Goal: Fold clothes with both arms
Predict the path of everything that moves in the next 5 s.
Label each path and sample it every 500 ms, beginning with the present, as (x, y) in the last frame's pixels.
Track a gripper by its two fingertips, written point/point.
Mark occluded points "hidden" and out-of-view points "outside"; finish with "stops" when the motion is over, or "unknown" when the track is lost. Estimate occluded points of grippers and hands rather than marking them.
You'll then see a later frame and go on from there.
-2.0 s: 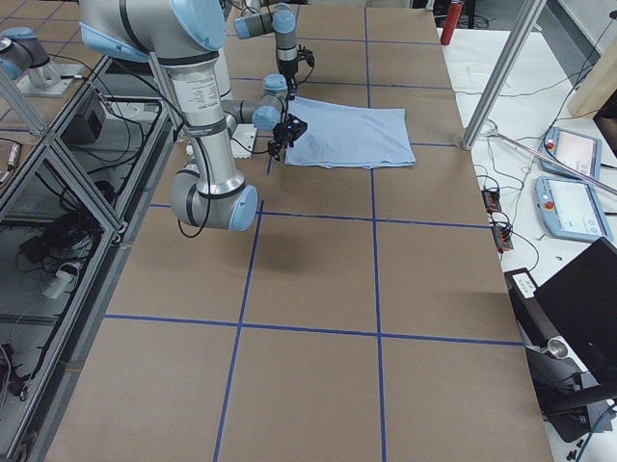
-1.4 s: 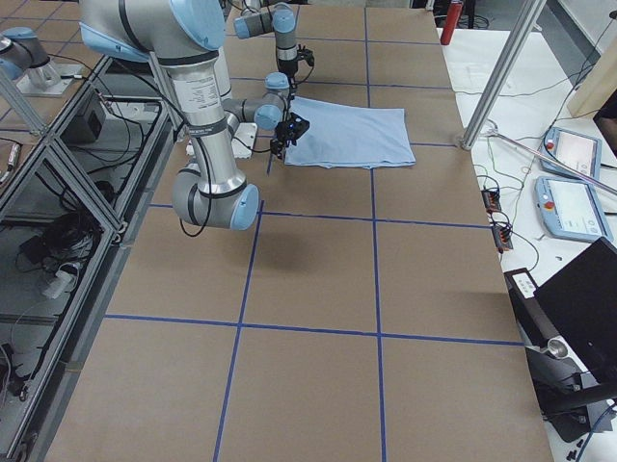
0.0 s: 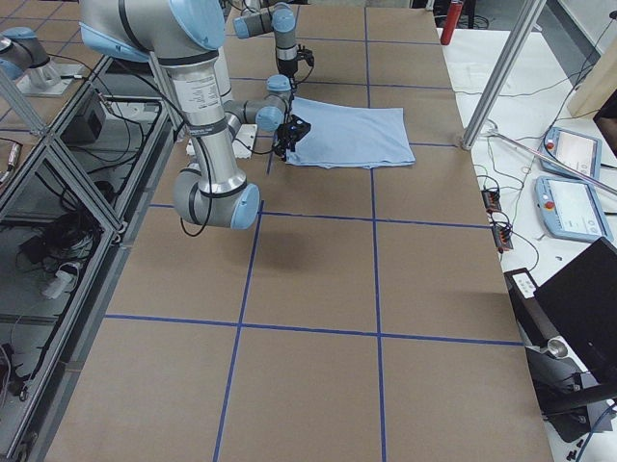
light blue cloth: (348, 134) (348, 134) (347, 135) (337, 134) (326, 133) (322, 133) (327, 134) (333, 135) (339, 136) (345, 137) (352, 137)
robot's left gripper: (292, 100)/(292, 101) (292, 100)/(292, 101) (292, 101)/(292, 101) (290, 99)/(290, 99) (270, 89)/(270, 89) (273, 88)/(273, 88) (301, 95)/(301, 95) (322, 94)/(322, 94) (336, 97)/(336, 97) (347, 101)/(347, 101) (375, 99)/(376, 99)
robot's right gripper: (293, 152)/(284, 161) (291, 154)/(289, 156) (294, 150)/(293, 150) (289, 141)/(289, 142) (268, 124)/(267, 125) (273, 130)/(273, 131) (298, 140)/(297, 141) (321, 138)/(321, 139) (343, 137)/(343, 138) (353, 140)/(352, 141) (378, 142)/(375, 146)

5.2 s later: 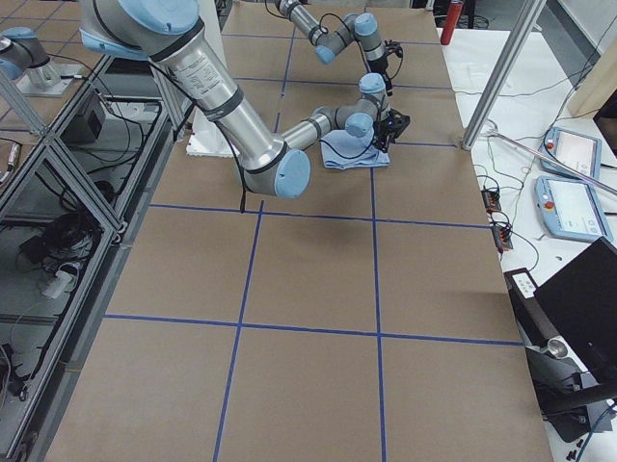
robot's left gripper: (386, 92)/(389, 96) (399, 76)/(404, 86) (411, 45)/(411, 56) (406, 1)/(401, 14) outside outside outside outside outside outside outside
robot's right gripper: (391, 144)/(385, 151) (407, 141)/(394, 158) (422, 172)/(416, 191) (419, 256)/(424, 285) (373, 315)/(382, 351) (336, 325)/(340, 364) (325, 334)/(326, 373) (328, 332)/(327, 370) (346, 288)/(344, 321) (346, 280)/(344, 313) (344, 286)/(343, 319)

